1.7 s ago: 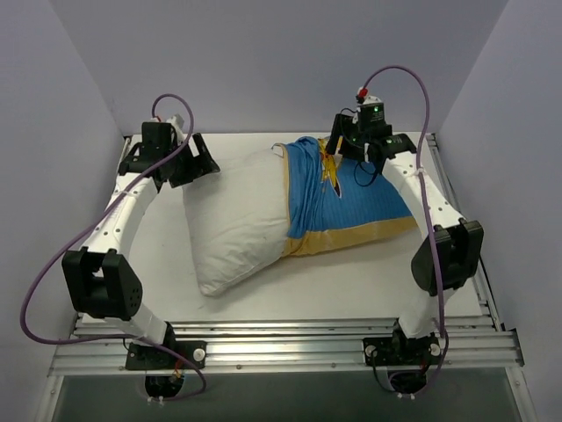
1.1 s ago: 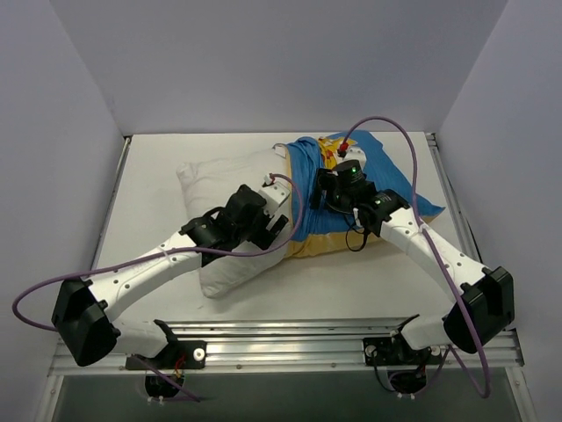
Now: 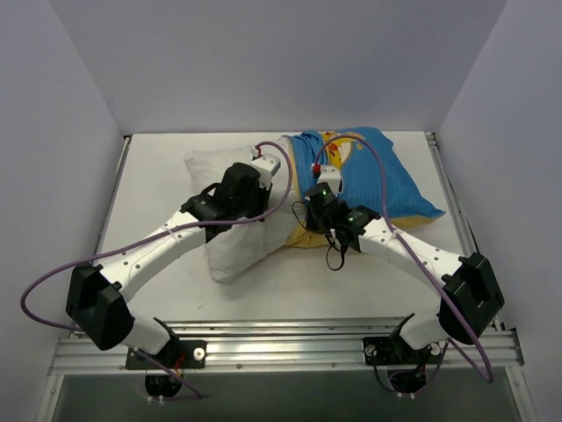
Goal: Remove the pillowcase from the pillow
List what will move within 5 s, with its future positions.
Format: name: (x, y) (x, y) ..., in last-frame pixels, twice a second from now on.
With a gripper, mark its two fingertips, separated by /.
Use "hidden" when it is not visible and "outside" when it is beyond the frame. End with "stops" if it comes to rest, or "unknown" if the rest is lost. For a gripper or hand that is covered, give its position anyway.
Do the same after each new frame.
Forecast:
white pillow: (288, 200) (286, 213) (288, 227) (288, 229) (288, 232) (287, 226) (286, 208) (285, 196) stops
blue and yellow pillowcase: (358, 189) (364, 185) (365, 191) (369, 194) (375, 196) (381, 201) (381, 214) (374, 206) (371, 203) (371, 202) (372, 194)
robot's left gripper: (266, 205)/(266, 205) (256, 203)/(256, 203) (229, 167)/(254, 173) (254, 190)/(273, 192) (269, 191)/(269, 191) (264, 182)/(264, 182) (234, 170)/(234, 170) (262, 163)/(286, 181) (279, 202)/(293, 227) (286, 206)/(286, 206) (285, 205)/(285, 205)
robot's right gripper: (311, 216)/(315, 216) (379, 197)/(383, 199) (370, 190)/(397, 194) (331, 158)/(359, 155) (281, 169)/(305, 158) (328, 161)/(331, 161) (373, 147)/(379, 149) (348, 165)/(377, 169) (348, 206)/(375, 212) (326, 217)/(354, 220) (340, 225)/(344, 226)

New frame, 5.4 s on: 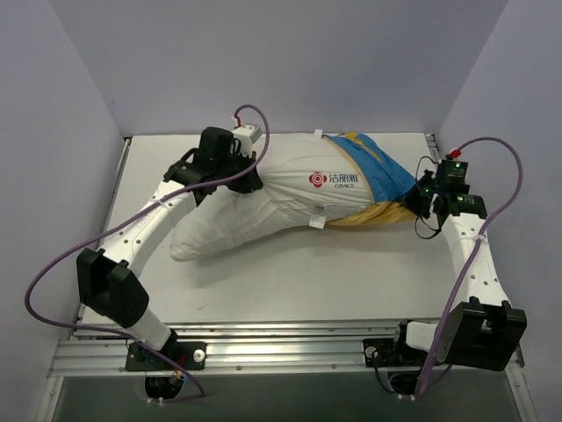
white pillow: (280, 193) (271, 216) (270, 213) (269, 218) (243, 214) (183, 187) (226, 197) (217, 200) stops
blue and yellow pillowcase: (374, 182) (363, 199) (363, 200) (366, 204) (394, 188) (455, 141) (379, 203) (371, 225) stops
robot's left gripper: (259, 183)/(259, 183) (227, 203)/(252, 211) (263, 139)/(285, 148) (277, 177)/(277, 177) (263, 170)/(263, 170) (219, 141)/(219, 141) (223, 143)/(223, 143) (200, 145)/(218, 136) (144, 92)/(178, 83) (22, 95)/(76, 79) outside/(35, 113)
robot's right gripper: (401, 200)/(404, 202) (408, 193)/(429, 205) (344, 155)/(373, 157) (324, 173)/(336, 171) (400, 160)/(403, 162) (458, 94)/(461, 96) (384, 172)/(387, 174) (364, 230)/(374, 235) (376, 147)/(412, 158) (477, 116)/(534, 137) (550, 130)/outside

